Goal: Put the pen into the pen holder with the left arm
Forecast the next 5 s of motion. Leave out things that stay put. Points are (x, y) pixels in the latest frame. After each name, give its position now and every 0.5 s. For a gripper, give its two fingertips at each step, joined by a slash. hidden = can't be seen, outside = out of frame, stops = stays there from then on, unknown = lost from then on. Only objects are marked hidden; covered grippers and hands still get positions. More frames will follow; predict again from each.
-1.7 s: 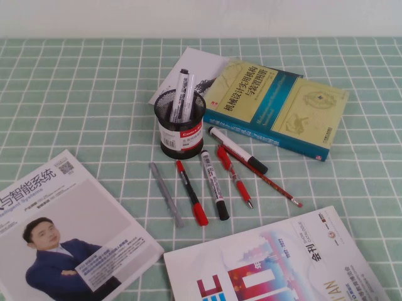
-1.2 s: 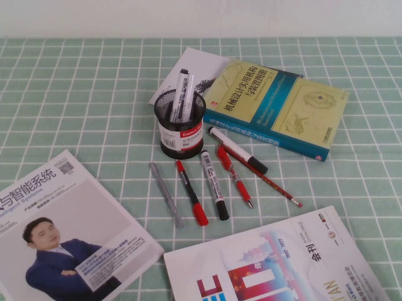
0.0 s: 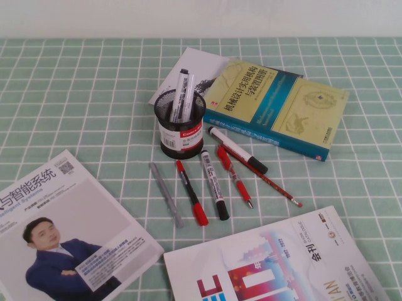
gray pen: (166, 194) (166, 194) (166, 194) (166, 194) (166, 194) (166, 194) (166, 194) (164, 195) (162, 195) (161, 169) (160, 125)
robot's left gripper: outside outside (45, 199)/(45, 199) (132, 183)/(132, 183) (195, 194)/(195, 194) (150, 191)/(176, 192) (152, 192)/(177, 189) (155, 201)/(178, 197) (164, 199)/(167, 198) (146, 158)/(150, 158) (131, 117)/(134, 118)

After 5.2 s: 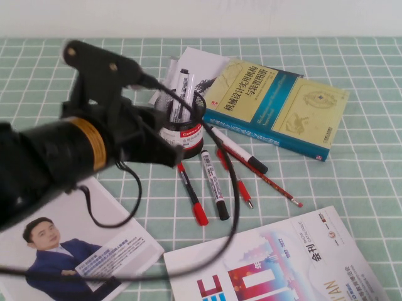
gray pen: (160, 108) (192, 83) (182, 68) (189, 72) (193, 80) (193, 82) (195, 105) stops
robot's left gripper: (156, 117)/(160, 118) (187, 98)/(190, 99) (178, 73)/(181, 74) (184, 74)/(187, 75) (192, 87)/(195, 88) (192, 88)/(194, 89) (186, 90)/(198, 94) (140, 63)/(140, 63) (76, 142)/(76, 142) (33, 174)/(34, 174) outside

